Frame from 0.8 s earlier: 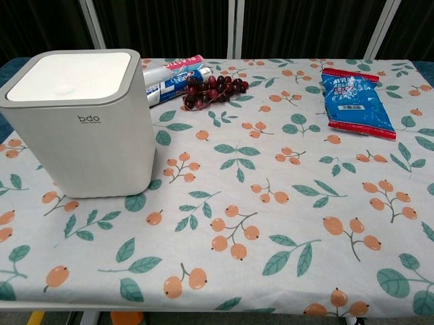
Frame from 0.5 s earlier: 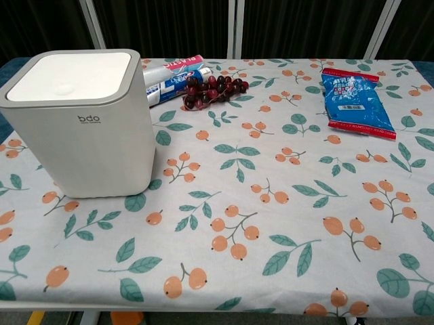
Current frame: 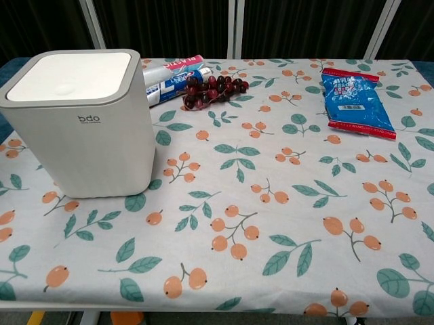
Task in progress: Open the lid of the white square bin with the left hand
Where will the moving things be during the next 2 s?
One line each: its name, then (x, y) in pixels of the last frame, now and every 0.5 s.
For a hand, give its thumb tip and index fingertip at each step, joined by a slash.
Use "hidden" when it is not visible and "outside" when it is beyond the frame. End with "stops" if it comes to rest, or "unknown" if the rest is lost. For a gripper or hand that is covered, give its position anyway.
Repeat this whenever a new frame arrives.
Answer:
white bin lid: (70, 77) (70, 77) (71, 77) (75, 59) (79, 32)
left black robot hand: outside outside (32, 155)/(95, 79) (37, 160)/(97, 88) outside

